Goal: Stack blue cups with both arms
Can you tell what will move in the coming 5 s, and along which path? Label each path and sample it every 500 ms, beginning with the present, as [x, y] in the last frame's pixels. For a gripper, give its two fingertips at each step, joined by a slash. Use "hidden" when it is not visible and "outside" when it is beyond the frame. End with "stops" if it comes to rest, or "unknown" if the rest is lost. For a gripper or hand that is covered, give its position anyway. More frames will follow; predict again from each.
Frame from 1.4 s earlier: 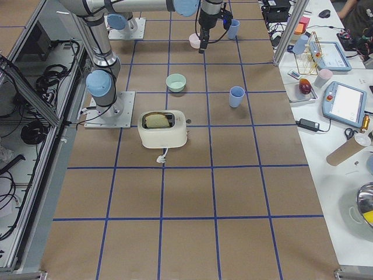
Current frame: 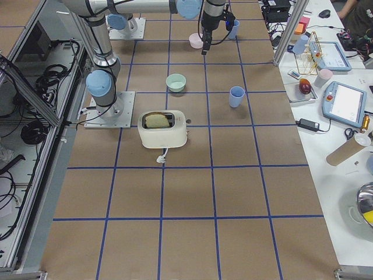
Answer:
blue cup: [236, 97] [236, 97] [236, 97] [236, 97] [236, 97] [236, 97] [236, 96] [236, 92] [236, 88] [235, 83] [232, 72]
blue cup: [233, 29] hidden hidden hidden [233, 29] [233, 27] [232, 29] [229, 36] [226, 43] [223, 52] [222, 55]
robot's left gripper: outside outside/[219, 0] [231, 8]/[232, 16] [233, 19]/[234, 26] [232, 24]/[233, 27] [233, 25]/[233, 26] [233, 22]/[233, 23] [229, 32]/[229, 32] [227, 44]/[227, 44] [223, 51]/[223, 51] [223, 45]/[223, 50]
robot's right gripper: [204, 42]/[203, 54] [208, 44]/[209, 56] [224, 56]/[225, 68] [236, 79]/[238, 91] [237, 89]/[239, 101] [235, 94]/[236, 106] [234, 99]/[234, 105] [235, 99]/[235, 100] [237, 91]/[237, 92] [235, 86]/[236, 87] [235, 79]/[235, 80]

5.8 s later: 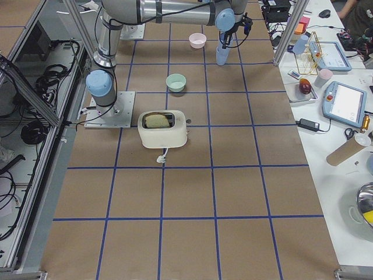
blue cup: [224, 44] [221, 40] [219, 38] [220, 41] [222, 42] [223, 42] [225, 42] [225, 48] stops
robot's left gripper: [200, 2]/[198, 9] outside/[194, 4] outside/[198, 2] stops
robot's right gripper: [224, 48]/[224, 48] [217, 38]/[217, 39] [217, 41]/[217, 42] [218, 44]/[218, 44] [219, 45]/[219, 45] [222, 45]/[222, 45] [223, 46]/[223, 46] [226, 43]/[224, 47] [227, 37]/[223, 47] [219, 39]/[218, 50] [205, 41]/[204, 53]

